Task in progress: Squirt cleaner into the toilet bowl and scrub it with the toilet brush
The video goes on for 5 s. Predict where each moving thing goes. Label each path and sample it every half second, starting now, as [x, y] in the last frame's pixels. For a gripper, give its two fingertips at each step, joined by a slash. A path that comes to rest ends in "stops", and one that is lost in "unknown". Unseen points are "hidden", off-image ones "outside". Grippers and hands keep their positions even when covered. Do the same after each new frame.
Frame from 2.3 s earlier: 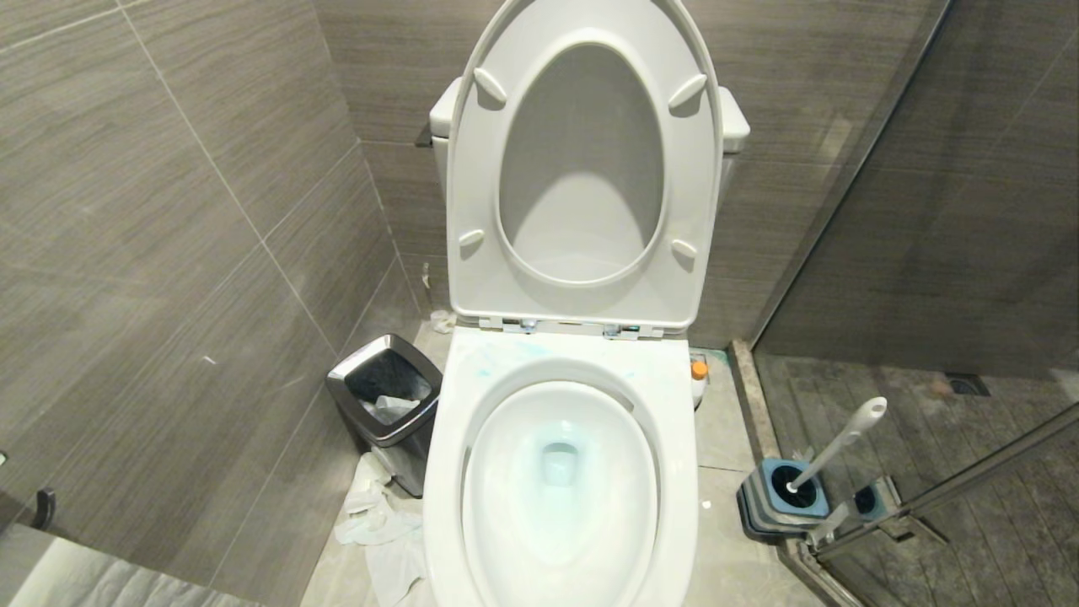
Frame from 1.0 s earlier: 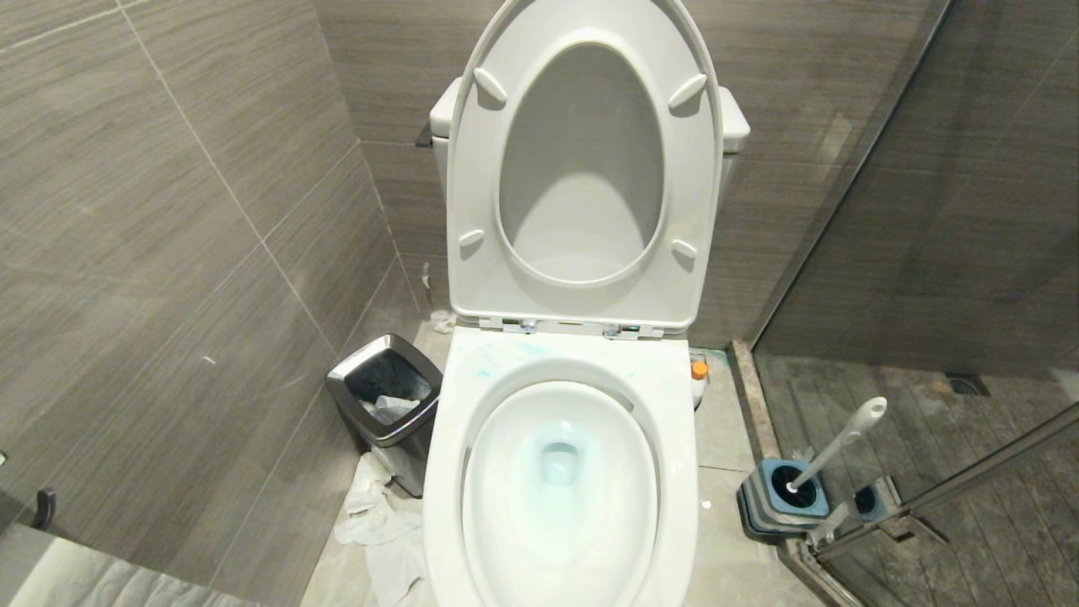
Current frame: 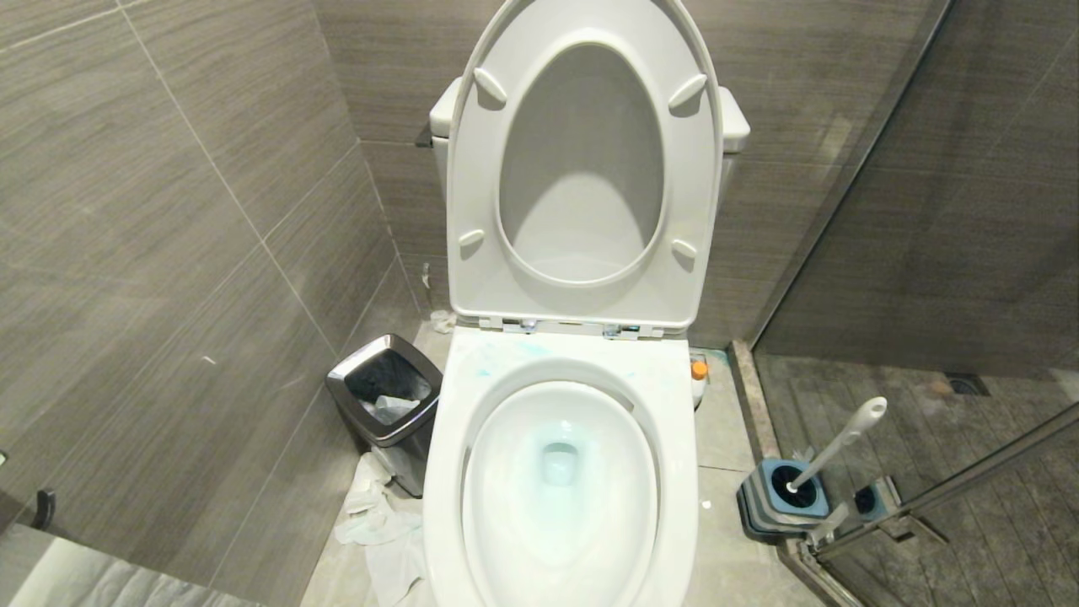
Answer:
white cleaner bottle with orange cap: [690, 386] [690, 386] [693, 378] [702, 357] [712, 342] [720, 329] hidden hidden hidden hidden hidden

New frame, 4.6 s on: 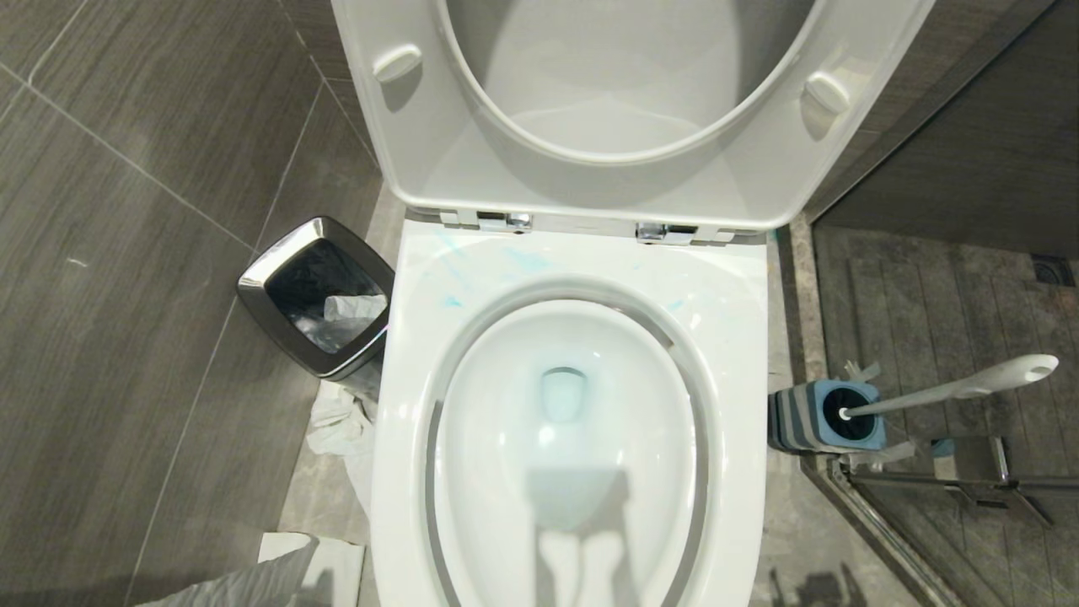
right gripper: outside [1039, 554]/[1069, 544] [870, 396]/[949, 383] [859, 452]/[921, 439] [848, 509]/[892, 495] [817, 470]/[857, 459] [782, 439]/[824, 426] [766, 425]/[807, 406] [753, 407]/[796, 383] [739, 387]/[783, 354] [731, 368]/[774, 329]

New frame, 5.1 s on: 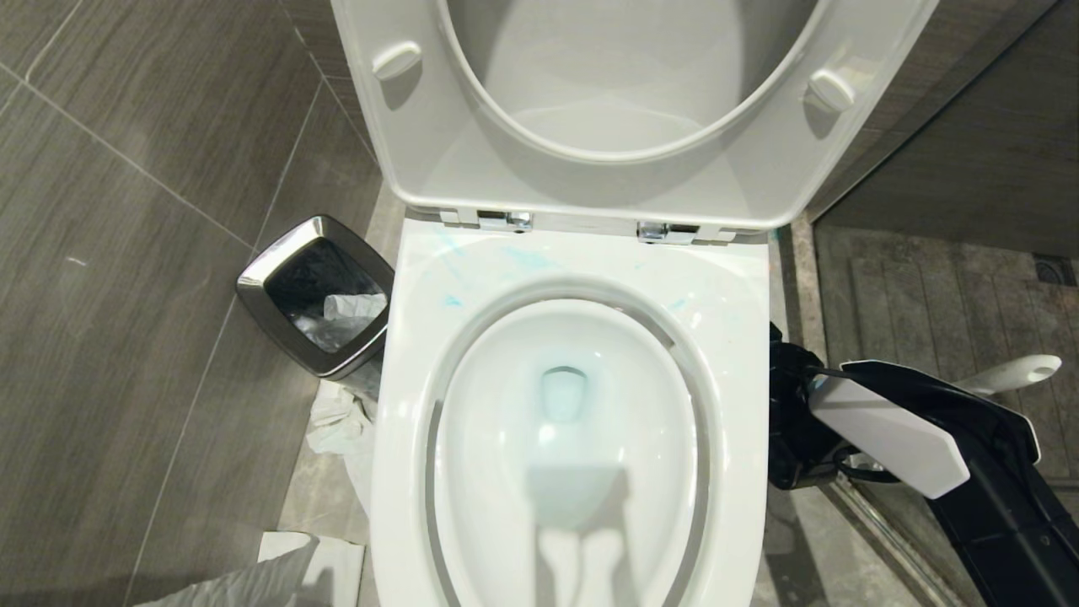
right gripper: [730, 363]/[772, 324] [730, 350]/[772, 311] [733, 343]/[786, 309] [729, 333]/[779, 301] [726, 322]/[774, 291] [724, 318]/[769, 290] [722, 313]/[767, 285] [722, 309]/[767, 283] [723, 309]/[767, 285] [726, 307]/[767, 288] [731, 304]/[767, 290]

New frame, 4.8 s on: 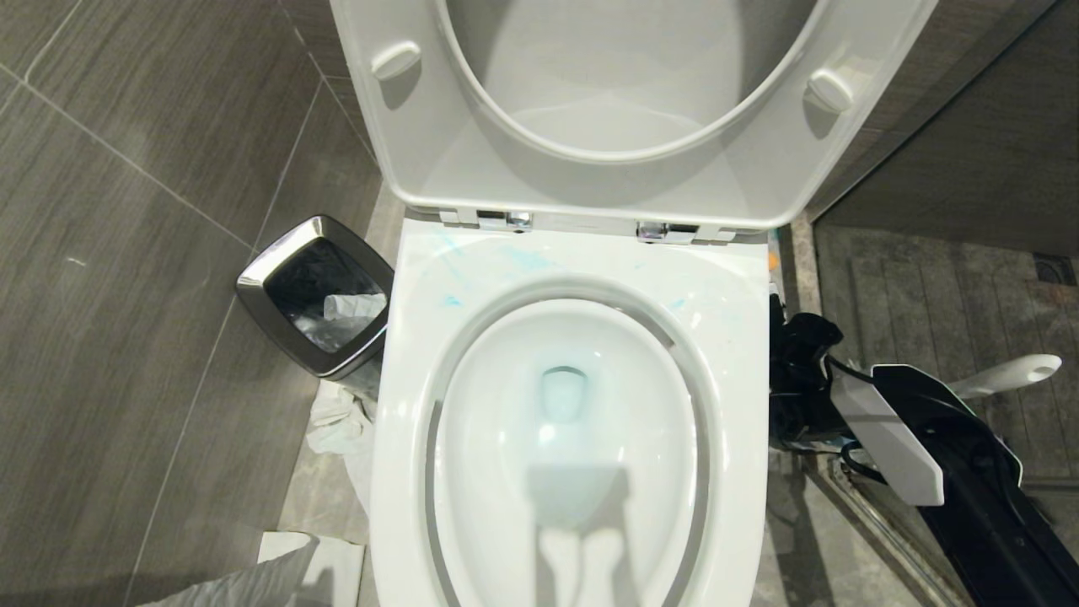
white cleaner bottle with orange cap: [749, 302] [749, 300] [755, 292] [781, 259] [856, 220] [944, 188] [1036, 287] [1068, 350] hidden hidden hidden
right gripper: [730, 305]/[767, 290] [732, 303]/[768, 290] [735, 293]/[777, 283] [758, 258]/[802, 252] [816, 219]/[871, 206] [886, 187]/[954, 163] outside outside outside outside outside

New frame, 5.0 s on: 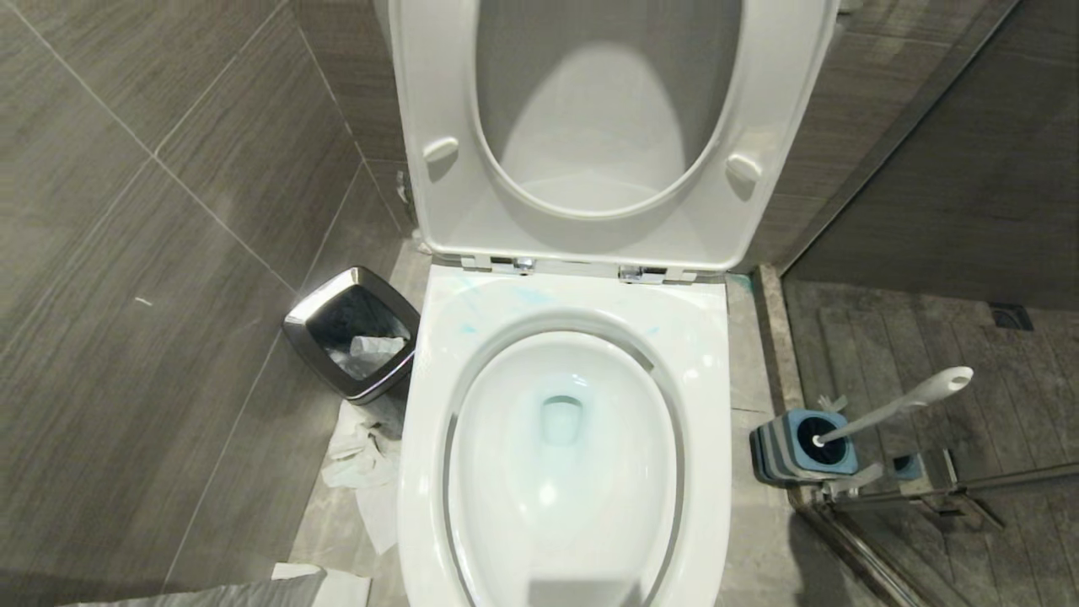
white cleaner bottle with orange cap: hidden [1062, 489] [1011, 427] [957, 360] [902, 293] [839, 278] [789, 263] [751, 244] [713, 217] [710, 199] [706, 182]
right gripper: outside outside outside outside [834, 293]/[936, 265] [799, 300]/[863, 245] [767, 300]/[806, 228] [742, 283]/[755, 214] [720, 251]/[695, 189] [722, 233]/[678, 183] [723, 217]/[664, 179]

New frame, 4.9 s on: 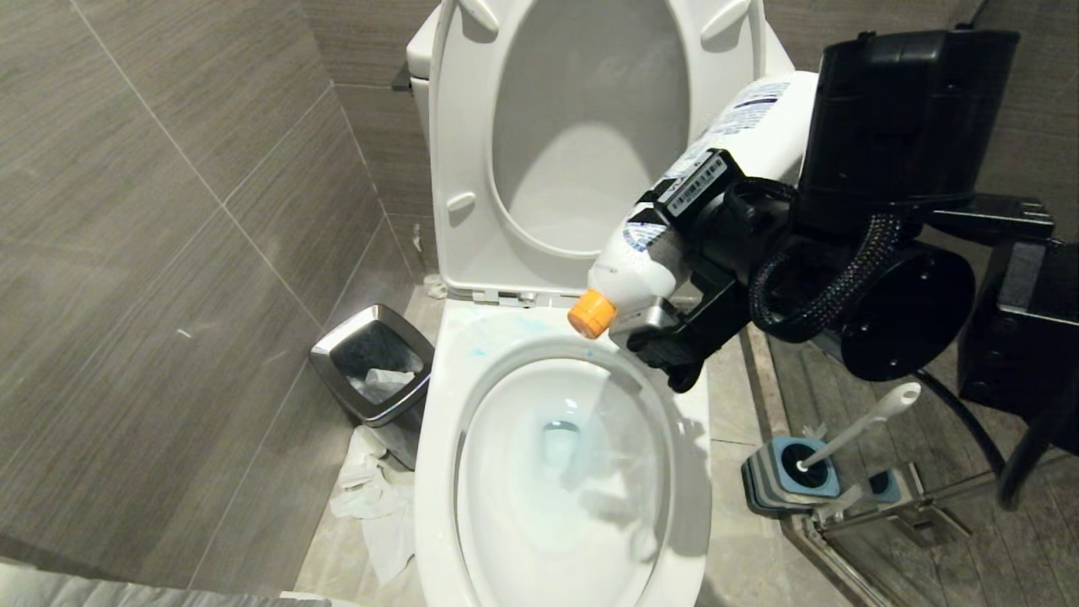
white cleaner bottle with orange cap: [706, 182] [705, 179] [703, 175] [695, 174] [687, 173] [693, 172] [707, 167] [722, 172] [725, 151] [792, 107] [882, 108]
right gripper: [723, 217]/[664, 179] [721, 216]/[662, 178] [718, 214]/[659, 177] [710, 211]/[650, 175] [703, 209]/[642, 174] [707, 209]/[647, 175] [722, 204]/[663, 168] [728, 213]/[682, 162] [727, 196]/[713, 121] [773, 151]/[807, 65] [823, 137]/[910, 81]

